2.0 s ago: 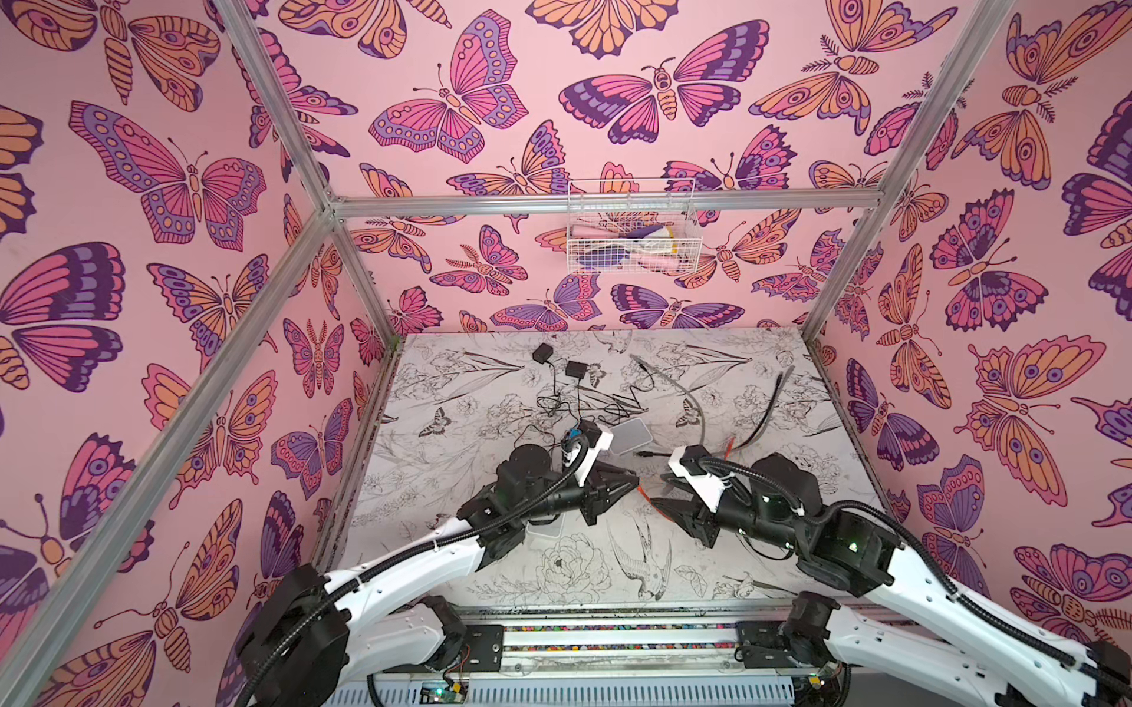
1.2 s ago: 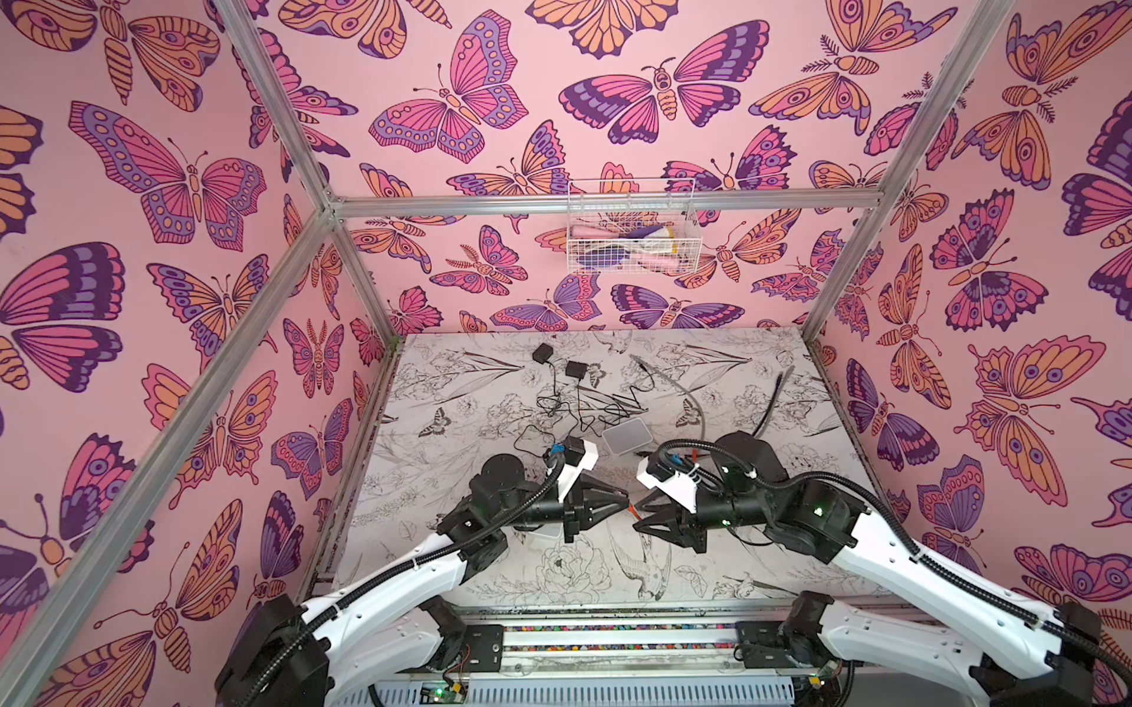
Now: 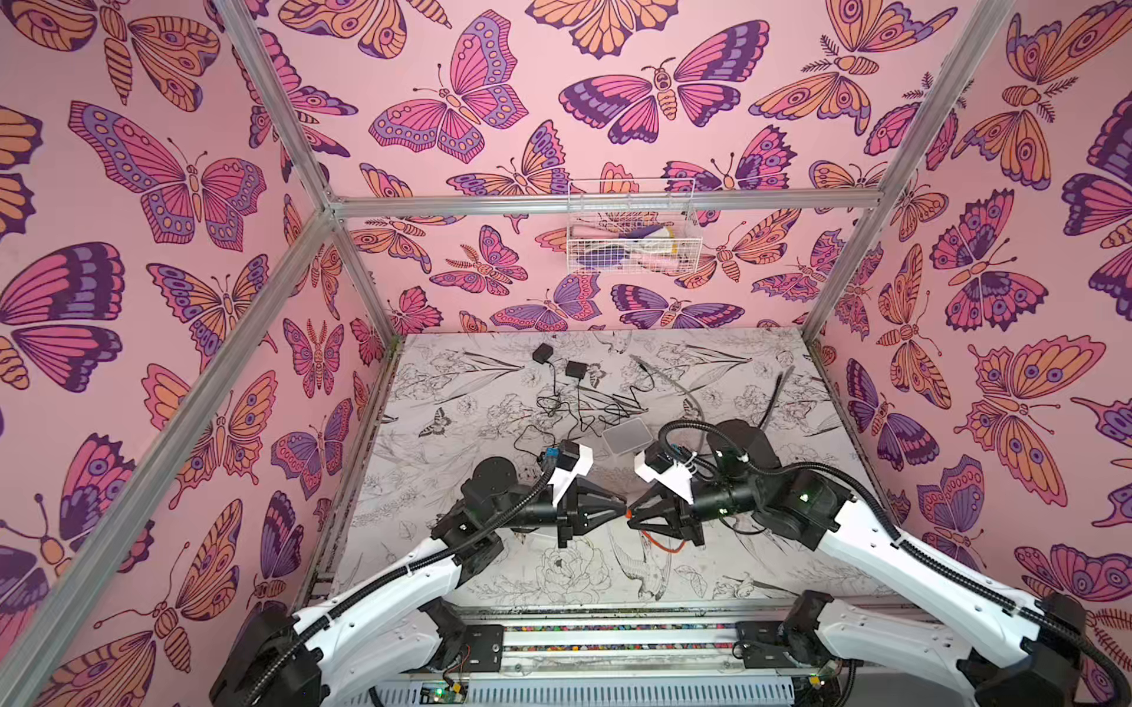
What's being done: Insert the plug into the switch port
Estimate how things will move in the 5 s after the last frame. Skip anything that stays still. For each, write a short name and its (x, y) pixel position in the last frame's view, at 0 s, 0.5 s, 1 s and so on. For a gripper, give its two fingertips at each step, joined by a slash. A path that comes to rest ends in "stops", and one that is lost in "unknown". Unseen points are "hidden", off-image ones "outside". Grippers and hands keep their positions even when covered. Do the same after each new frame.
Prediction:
robot's left gripper: (624, 502)/(625, 508) (623, 502)/(624, 508) (622, 502)/(623, 508) (622, 502)/(623, 508) (623, 502)/(624, 507) (623, 501)/(624, 507) (622, 501)/(623, 506) (622, 500)/(623, 505) (560, 452)/(581, 463) (515, 489)/(536, 485) (519, 513)/(537, 508)
robot's right gripper: (629, 524)/(629, 512) (630, 525)/(629, 518) (630, 525)/(630, 521) (628, 523)/(628, 518) (627, 524)/(627, 517) (627, 519)/(627, 517) (627, 521)/(627, 516) (627, 518)/(627, 516) (622, 505)/(622, 503) (624, 521)/(625, 519) (602, 534)/(602, 532)

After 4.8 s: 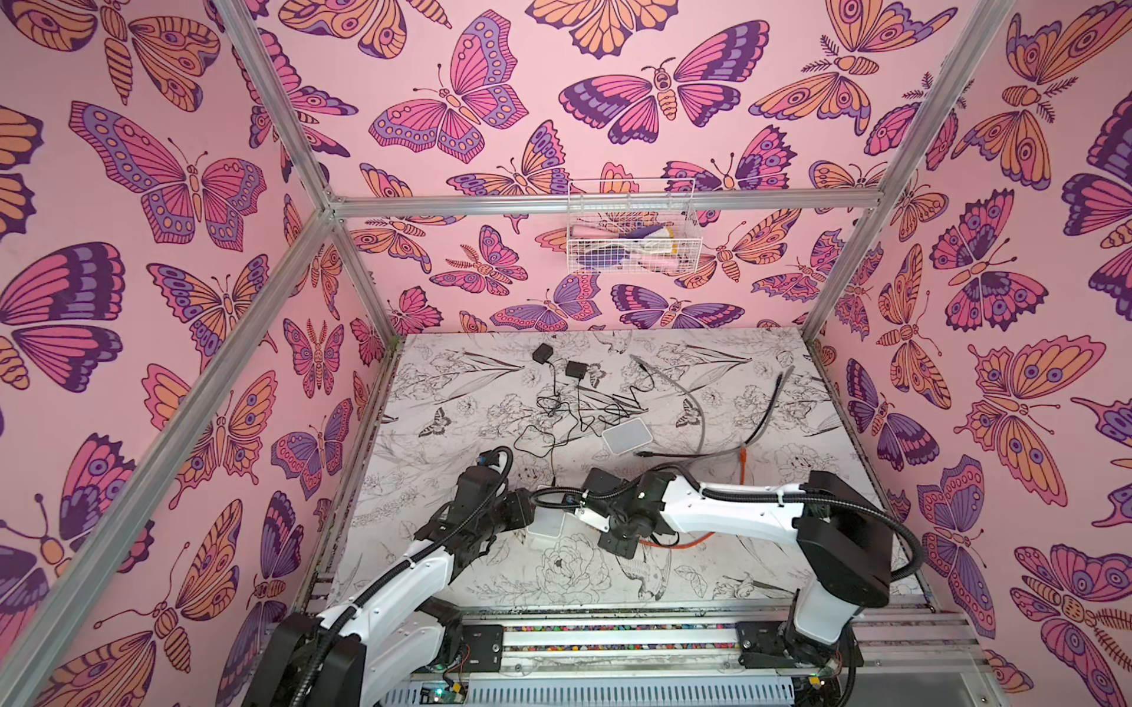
robot's left gripper: (515, 502)/(535, 498) (526, 511)/(542, 507) (530, 515)/(545, 511) (531, 516)/(546, 512) (532, 517)/(547, 513) (532, 517)/(547, 514) (532, 520)/(547, 518) (532, 521)/(546, 519) (534, 518)/(548, 517) (534, 518)/(548, 516) (520, 516)/(544, 512)
robot's right gripper: (612, 533)/(613, 531) (594, 537)/(595, 536) (591, 540)/(591, 538) (589, 539)/(589, 537) (587, 536)/(587, 534) (584, 540)/(585, 538) (584, 541)/(584, 539) (582, 543)/(583, 541) (581, 544)/(582, 542) (581, 544)/(582, 542) (584, 543)/(590, 531)

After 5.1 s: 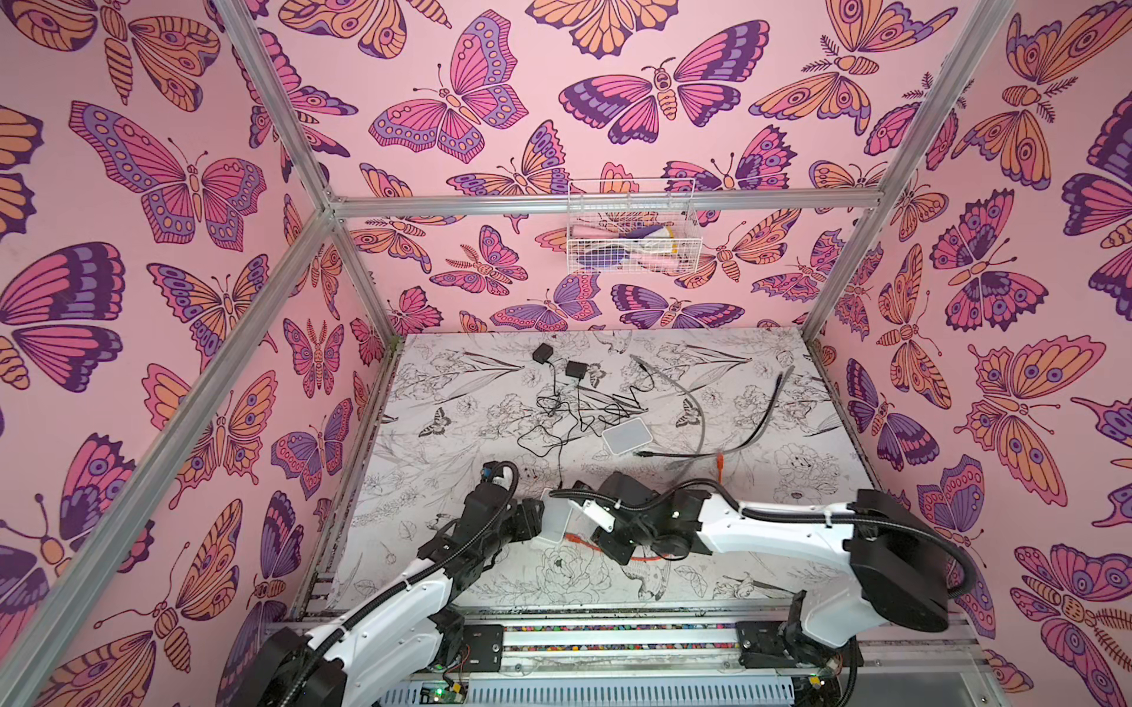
robot's left gripper: (517, 509)/(542, 505) (543, 492)/(568, 495) (551, 503)/(575, 509) (547, 507)/(572, 513) (544, 508)/(570, 515) (541, 507)/(567, 514) (540, 506)/(566, 513) (539, 506)/(565, 513) (541, 502)/(567, 511) (568, 483)/(591, 494) (593, 455)/(614, 469)
robot's right gripper: (593, 539)/(601, 525) (669, 464)/(687, 456) (681, 464)/(695, 457) (674, 464)/(683, 457) (663, 474)/(678, 462) (666, 471)/(679, 460) (664, 477)/(671, 470) (676, 482)/(686, 472) (679, 477)/(683, 473) (677, 445)/(681, 442) (652, 459)/(655, 454)

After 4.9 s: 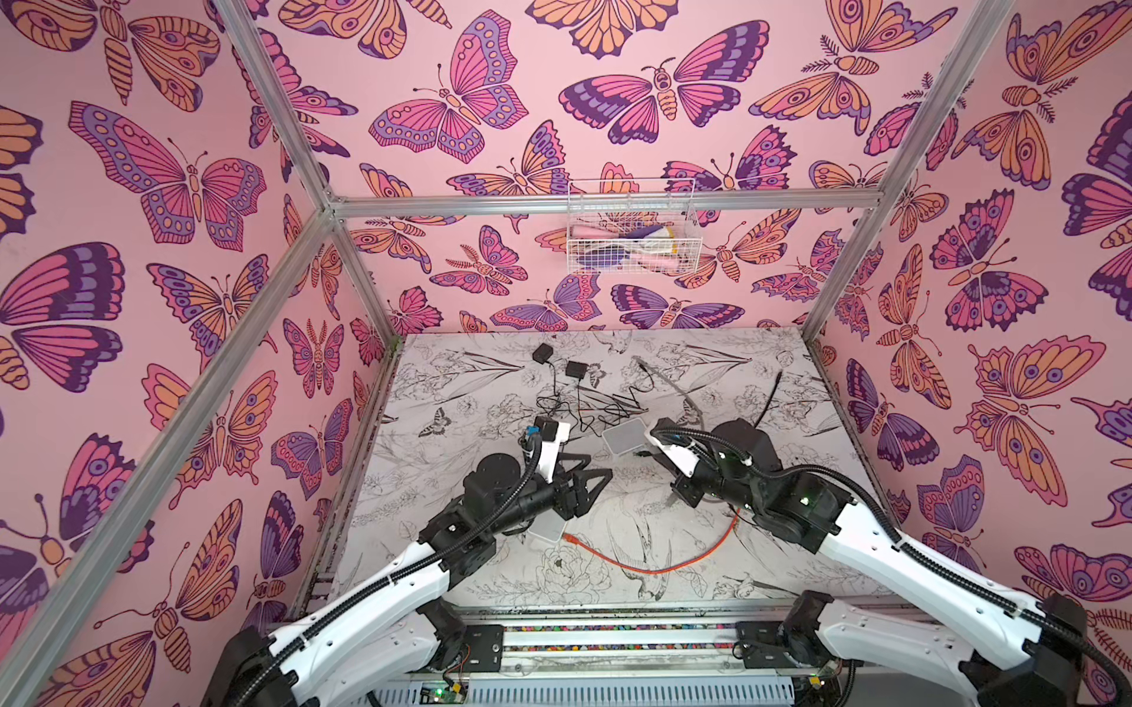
grey network cable: (686, 426) (686, 426) (686, 426) (686, 426) (686, 426) (686, 426) (686, 426) (689, 443) (691, 471) (687, 478) (684, 479)
robot's left gripper: (590, 459)/(611, 472) (608, 457)/(628, 469) (620, 461)/(630, 466) (620, 462)/(622, 463) (617, 460)/(619, 461) (615, 460)/(618, 461) (614, 459)/(617, 460) (542, 447)/(561, 447) (519, 490)/(536, 485) (530, 490)/(545, 487) (534, 500)/(548, 497)
robot's right gripper: (655, 455)/(659, 451) (637, 471)/(640, 466) (628, 477)/(630, 472) (633, 481)/(648, 457) (633, 487)/(643, 467) (628, 481)/(635, 468) (624, 473)/(626, 471) (628, 467)/(629, 464) (617, 510)/(617, 508) (603, 530)/(604, 528) (594, 529)/(595, 528)

